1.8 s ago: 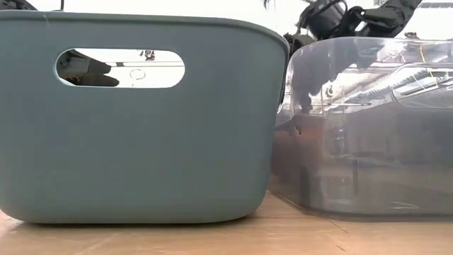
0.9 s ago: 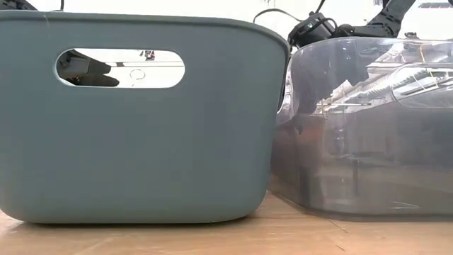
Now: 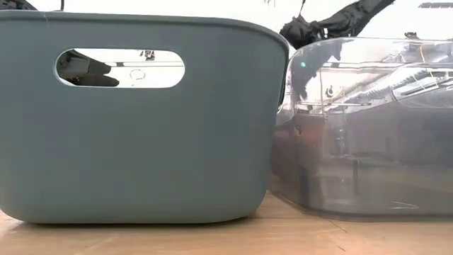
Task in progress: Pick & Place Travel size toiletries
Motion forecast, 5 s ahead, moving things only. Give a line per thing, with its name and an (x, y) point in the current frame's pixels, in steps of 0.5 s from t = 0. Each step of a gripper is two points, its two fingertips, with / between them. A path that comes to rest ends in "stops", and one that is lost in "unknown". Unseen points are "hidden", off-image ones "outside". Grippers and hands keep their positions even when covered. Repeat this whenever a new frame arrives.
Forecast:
right gripper: (266, 115)/(286, 122) (296, 145)/(317, 149) (300, 150)/(316, 152) (305, 154)/(314, 156) (301, 151)/(308, 153) (294, 139)/(301, 142) (300, 114)/(308, 117) (309, 95)/(316, 99) (289, 94)/(296, 98) (276, 119)/(283, 122) (268, 133)/(275, 137)

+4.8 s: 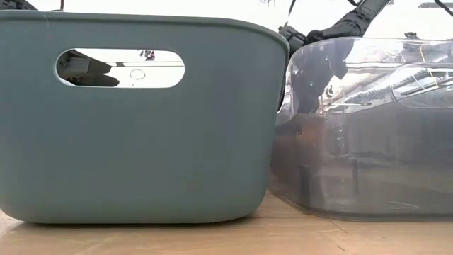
right gripper: (268, 133)/(275, 137) (268, 133)/(275, 137) (266, 133)/(276, 137) (263, 123)/(282, 131) (273, 98)/(291, 104) (291, 127)/(311, 131) (305, 151)/(327, 153) (302, 154)/(320, 156) (307, 151)/(314, 152) (304, 136)/(311, 138) (302, 121)/(309, 124)

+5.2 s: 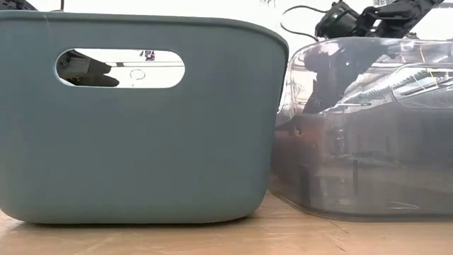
right gripper: (301, 115)/(308, 118) (297, 101)/(304, 106) (273, 105)/(280, 109) (261, 128)/(268, 132) (260, 139)/(267, 142) (260, 139)/(267, 142) (258, 138)/(269, 143) (257, 128)/(275, 136) (277, 117)/(296, 124) (303, 139)/(324, 143) (316, 156)/(337, 157)

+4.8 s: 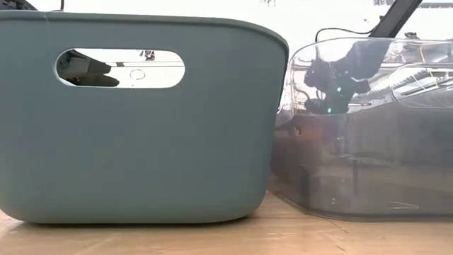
right gripper: (316, 156)/(338, 157) (315, 156)/(336, 157) (311, 149)/(332, 151) (312, 147)/(333, 149) (321, 131)/(340, 132) (322, 128)/(340, 129) (318, 119)/(330, 119) (304, 147)/(323, 148) (301, 152)/(320, 153) (299, 156)/(318, 157) (301, 154)/(314, 155)

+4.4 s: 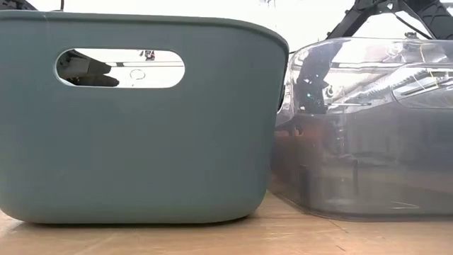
round black item in plastic bag: hidden hidden hidden hidden (295, 98) (306, 60) (330, 45) (361, 100) (383, 155) (375, 183) (375, 183)
right gripper: (299, 156)/(319, 157) (300, 155)/(315, 156) (302, 153)/(311, 154) (302, 143)/(307, 144) (297, 95)/(302, 97) (304, 46)/(309, 47) (313, 17)/(322, 21) (313, 19)/(331, 30) (308, 29)/(332, 46) (314, 95)/(334, 105) (331, 149)/(352, 151)

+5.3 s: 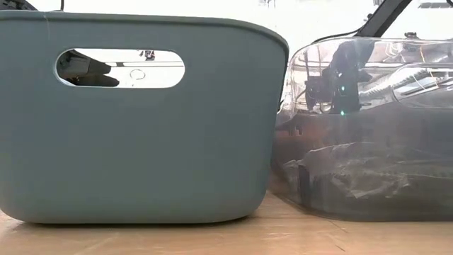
round black item in plastic bag: hidden hidden hidden hidden hidden (312, 92) (329, 64) (348, 51) (359, 92) (376, 154) (377, 159)
right gripper: (331, 157)/(353, 158) (334, 159)/(354, 159) (339, 159)/(349, 160) (339, 153)/(344, 154) (332, 126)/(337, 127) (322, 88)/(327, 89) (322, 44)/(328, 46) (329, 25)/(335, 28) (315, 30)/(328, 42) (298, 49)/(319, 65) (300, 90)/(323, 96)

